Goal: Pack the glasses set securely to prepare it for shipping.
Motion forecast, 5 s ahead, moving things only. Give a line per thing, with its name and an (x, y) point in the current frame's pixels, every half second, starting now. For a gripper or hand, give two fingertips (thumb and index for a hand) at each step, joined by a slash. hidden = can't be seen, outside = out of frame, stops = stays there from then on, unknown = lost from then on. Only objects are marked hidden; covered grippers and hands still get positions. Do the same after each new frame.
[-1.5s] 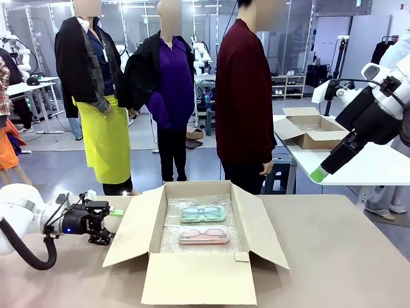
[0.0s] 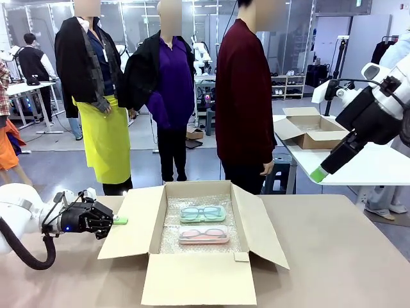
cardboard box holding glasses cases: (197, 237) (187, 236) (177, 236) (167, 235) (138, 235) (110, 235) (86, 236) (82, 240) stops
green glasses case: (202, 214) (194, 213) (185, 213) (176, 212) (152, 212) (128, 212) (108, 213) (106, 218) stops
pink glasses case: (204, 235) (195, 234) (185, 234) (176, 234) (150, 234) (123, 234) (101, 236) (97, 240) stops
cardboard box with only bubble wrap: (313, 130) (313, 130) (313, 130) (313, 130) (312, 130) (312, 130) (312, 131) (310, 132) (306, 133) (294, 136) (237, 158)
hand on the left: (270, 171)/(265, 175) (270, 170)/(265, 175) (271, 170)/(265, 175) (271, 170)/(266, 175) (274, 159)/(269, 165) (277, 149)/(273, 155) (279, 139)/(276, 146) (278, 133)/(277, 139) (270, 141)/(268, 148) (252, 135)/(247, 158) (199, 140)/(178, 160)
hand on the right: outside outside outside outside outside outside (300, 111)/(307, 111) (310, 120)/(316, 121) (303, 116)/(307, 117) (284, 120)/(288, 121) (253, 139)/(257, 138)
robot's left gripper: (128, 223)/(128, 225) (126, 217)/(126, 219) (115, 213)/(115, 214) (99, 210)/(99, 211) (65, 205)/(65, 206) (36, 200)/(35, 200) (21, 201)/(20, 201) stops

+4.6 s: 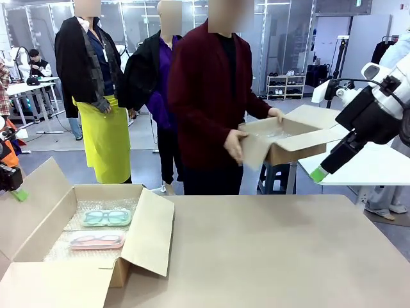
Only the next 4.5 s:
cardboard box with only bubble wrap: (291, 137) (223, 164) (206, 214) (202, 228) stops
hand on the left: (248, 134)/(242, 160) (187, 141)/(161, 160) (156, 153)/(146, 160) (162, 162)/(159, 174) (196, 169)/(195, 180) (238, 174)/(233, 181) (242, 177)/(237, 183) (226, 174)/(221, 183) (218, 173)/(214, 183) outside
hand on the right: (280, 121)/(284, 121) (246, 144)/(250, 142) (233, 176)/(239, 174) (245, 173)/(245, 177) outside outside outside (261, 163)/(262, 168) (258, 169)/(258, 175) (256, 168)/(255, 174)
robot's left gripper: (24, 200)/(23, 200) (24, 200)/(23, 200) (27, 192)/(7, 193) (2, 167)/outside (4, 167)/outside stops

